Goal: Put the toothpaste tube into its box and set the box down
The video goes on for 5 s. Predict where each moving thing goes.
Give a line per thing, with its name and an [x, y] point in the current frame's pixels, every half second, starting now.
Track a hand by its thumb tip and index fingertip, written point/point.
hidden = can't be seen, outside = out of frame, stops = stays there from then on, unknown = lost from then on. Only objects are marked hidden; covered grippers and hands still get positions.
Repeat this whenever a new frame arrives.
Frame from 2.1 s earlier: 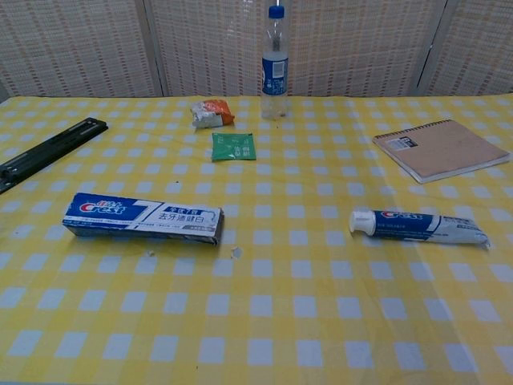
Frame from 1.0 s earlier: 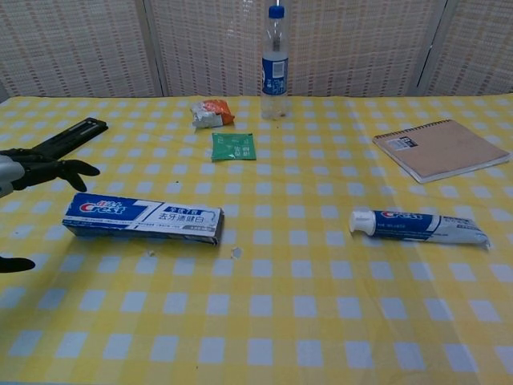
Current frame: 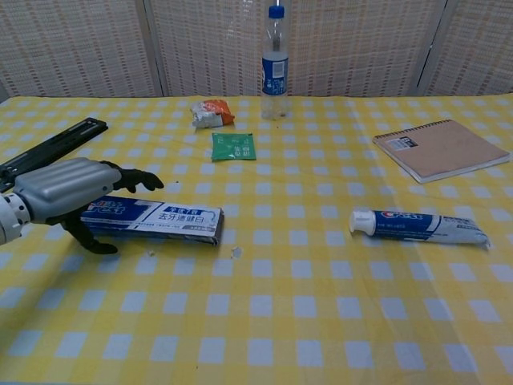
blue and white toothpaste box: [143, 218] [143, 217] [136, 211] [139, 200] [135, 191] [129, 187] [127, 184] [122, 184] [115, 181] [112, 179] [124, 182]
toothpaste tube with white cap: [418, 227] [418, 227] [418, 227] [418, 227] [418, 227] [418, 227] [418, 227] [418, 227] [415, 223] [417, 204] [413, 172]
left robot hand: [117, 250]/[163, 187] [117, 237]/[149, 190] [115, 230]/[135, 190] [115, 224]/[132, 180] [109, 216]/[128, 170] [103, 212]/[123, 166] [101, 209]/[121, 164] [97, 209]/[116, 163] [90, 205]/[109, 160] [86, 202]/[106, 158] [98, 205]/[118, 161]
right robot hand: outside outside outside outside [495, 245]/[450, 209] [471, 237]/[434, 205] [461, 240]/[430, 212] [462, 244]/[433, 215] [451, 237]/[430, 211] [452, 216]/[434, 191] [453, 179]/[433, 155]

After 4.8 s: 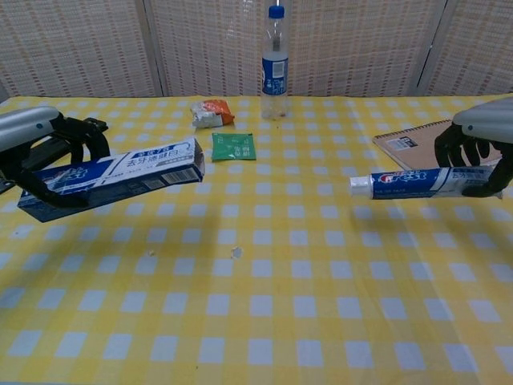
blue and white toothpaste box: [112, 180] [142, 185] [160, 184] [158, 188] [165, 191] [173, 191] [183, 181] [173, 175] [173, 154] [174, 133] [181, 132]
toothpaste tube with white cap: [426, 184] [394, 156] [363, 144] [347, 132] [337, 130] [329, 129] [317, 111] [302, 83] [285, 58] [280, 50] [257, 88]
left robot hand: [87, 202]/[107, 159] [114, 209]/[135, 165] [130, 209]/[151, 164] [130, 212]/[151, 167] [138, 213]/[158, 168] [145, 214]/[166, 168] [155, 206]/[171, 160] [150, 205]/[160, 160] [152, 191]/[159, 145] [151, 172]/[158, 127] [152, 164]/[160, 119]
right robot hand: [463, 192]/[444, 168] [438, 160]/[417, 135] [409, 142]/[389, 119] [393, 126]/[375, 103] [380, 118]/[363, 96] [370, 113]/[355, 91] [352, 95]/[340, 71] [338, 64]/[329, 41] [325, 38]/[318, 15] [321, 33]/[313, 10] outside

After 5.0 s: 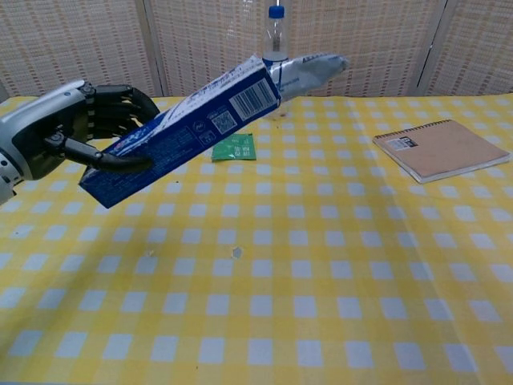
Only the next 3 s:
blue and white toothpaste box: [181, 132] [168, 74] [156, 47] [144, 177] [139, 237] [142, 247] [143, 246]
toothpaste tube with white cap: [257, 88] [192, 46] hidden hidden hidden hidden hidden
left robot hand: [152, 164]/[160, 119] [140, 112]/[144, 74] [135, 95]/[132, 58] [119, 200]/[131, 158] [115, 254]/[131, 215] [97, 256]/[133, 168] [31, 197]/[75, 95]
right robot hand: outside outside outside [498, 62]/[511, 4] [492, 7]/[505, 0] [488, 18]/[505, 0] outside

